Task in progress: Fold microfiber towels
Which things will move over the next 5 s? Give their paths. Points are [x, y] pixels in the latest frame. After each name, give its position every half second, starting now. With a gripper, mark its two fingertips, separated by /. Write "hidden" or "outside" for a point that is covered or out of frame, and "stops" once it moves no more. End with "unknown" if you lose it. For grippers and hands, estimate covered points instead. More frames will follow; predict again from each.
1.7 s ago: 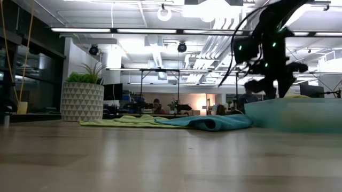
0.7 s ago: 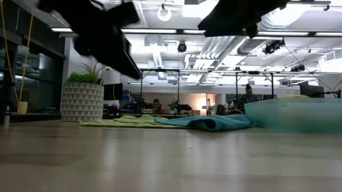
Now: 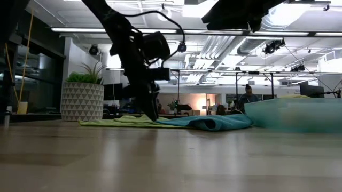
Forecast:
blue microfiber towel: [212, 122] [212, 122] [212, 122] [212, 122] [212, 122] [211, 122] [205, 111] [165, 90] [140, 112] [123, 125] [113, 131]
robot's left gripper: [155, 110]/[153, 112] [156, 112]/[155, 113] [154, 109]/[153, 110] [153, 110]/[153, 111] [152, 115]/[151, 116] [152, 111]/[152, 111] [159, 67]/[159, 67] outside [105, 3]/[105, 3] outside outside

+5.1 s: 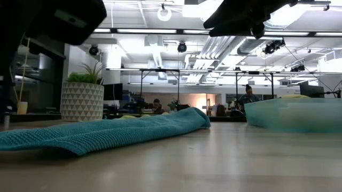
blue microfiber towel: [113, 132] [113, 132] [113, 132] [113, 131] [113, 131] [113, 131] [124, 126] [140, 126] [163, 134] [185, 143] [190, 145]
robot's left gripper: outside outside outside outside outside outside outside outside outside [109, 57]/[102, 50] [107, 98]/[98, 95]
robot's right gripper: [203, 27]/[208, 34] [166, 73]/[171, 76] [143, 113]/[144, 109] [136, 124]/[138, 121] [138, 126]/[139, 124] [137, 126]/[138, 125] [139, 111]/[139, 111] [179, 69]/[179, 69] [265, 60]/[265, 60] outside outside

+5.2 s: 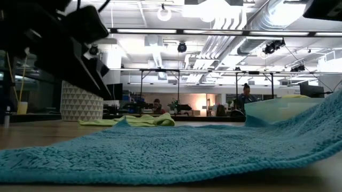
blue microfiber towel: [190, 145] [187, 148] [187, 148] [186, 149] [186, 150] [186, 150] [188, 151] [190, 151] [190, 151] [191, 148] [192, 132]
robot's left gripper: [107, 84]/[96, 78] [81, 65]/[61, 51] [6, 78]/outside outside outside outside outside outside outside outside outside

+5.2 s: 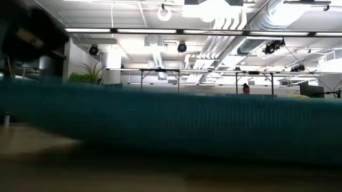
blue microfiber towel: [192, 123] [204, 125] [209, 126] [211, 127] [212, 127] [212, 129] [213, 133] stops
robot's left gripper: outside [85, 60]/[85, 60] [118, 78]/[118, 78] [125, 92]/[125, 92] [126, 93]/[126, 93] [127, 91]/[128, 93] [125, 86]/[125, 94] [133, 87]/[130, 92] [138, 45]/[134, 37] [111, 62]/[102, 53] [106, 118]/[100, 119]
robot's right gripper: outside [339, 85]/[339, 85] [278, 93]/[278, 93] [279, 96]/[279, 96] [281, 96]/[281, 96] [276, 96]/[277, 95] [280, 88]/[281, 81] [326, 108]/[323, 99] [303, 82]/[301, 89] [317, 77]/[306, 92] [314, 90]/[296, 96]

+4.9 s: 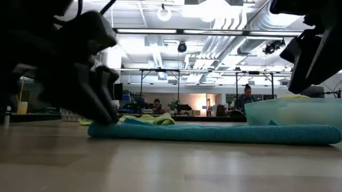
blue microfiber towel: [213, 133] [212, 133] [212, 133] [207, 134] [195, 130] [187, 114] [189, 124] [188, 128] stops
robot's left gripper: [114, 106]/[107, 107] [101, 122]/[100, 122] [101, 122]/[100, 122] [80, 126]/[79, 126] [46, 120]/[46, 120] [73, 68]/[73, 68] [88, 102]/[88, 102] [93, 111]/[93, 111] [102, 103]/[101, 104] [115, 86]/[114, 88] [95, 75]/[89, 71]
robot's right gripper: [310, 83]/[293, 91] [327, 113]/[305, 114] outside/[322, 151] [338, 159]/[335, 158] outside [291, 99]/[291, 99] [278, 113]/[278, 113] [275, 113]/[275, 113] [261, 108]/[262, 105] [288, 113]/[286, 107] outside

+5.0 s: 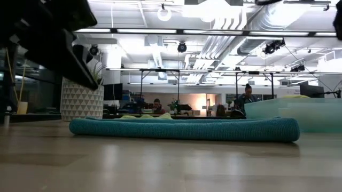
blue microfiber towel: [187, 130] [187, 130] [189, 130] [192, 129] [202, 126] [212, 122] [207, 117] [195, 117] [182, 118] [174, 118] [165, 119]
robot's left gripper: [95, 75]/[89, 71] [80, 99]/[76, 99] [81, 122]/[81, 122] [79, 123]/[79, 123] [76, 123]/[76, 123] [93, 125]/[93, 125] [116, 119]/[116, 119] [120, 116]/[120, 116] stops
robot's right gripper: outside [283, 114]/[302, 134] [273, 118]/[296, 140] [263, 114]/[285, 140] [272, 125]/[275, 129] [274, 102]/[275, 102] [241, 63]/[241, 63] [202, 83]/[202, 84] [170, 97]/[170, 97] [157, 96]/[158, 97] [137, 70]/[148, 85]

